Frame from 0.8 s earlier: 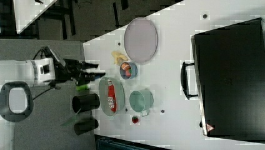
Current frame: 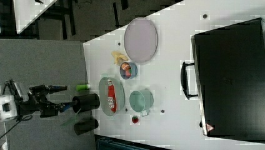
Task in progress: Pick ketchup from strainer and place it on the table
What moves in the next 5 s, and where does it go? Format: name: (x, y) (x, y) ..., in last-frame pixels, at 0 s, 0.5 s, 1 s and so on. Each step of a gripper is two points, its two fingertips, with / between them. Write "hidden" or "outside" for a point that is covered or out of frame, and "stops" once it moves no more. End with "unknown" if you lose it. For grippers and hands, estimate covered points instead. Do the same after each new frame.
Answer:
red ketchup bottle: (112, 97) (112, 97) (112, 97) (112, 97) (112, 97) (112, 97) (107, 97) (98, 96) (89, 96) (94, 82) (99, 68)
black robot gripper: (67, 88)/(77, 102) (73, 97)/(78, 107) (78, 106)/(79, 112) (94, 108)/(94, 111) (111, 106)/(112, 108) (115, 104)/(115, 106) (112, 104)/(112, 105) (103, 104)/(104, 106) (95, 105)/(96, 107) (99, 92)/(101, 94) (102, 79)/(106, 81)

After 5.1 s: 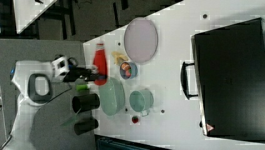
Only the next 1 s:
red ketchup bottle: (100, 64) (123, 67) (145, 70)
black robot gripper: (103, 76)/(107, 77) (125, 79)/(130, 80) (148, 82)/(152, 83)

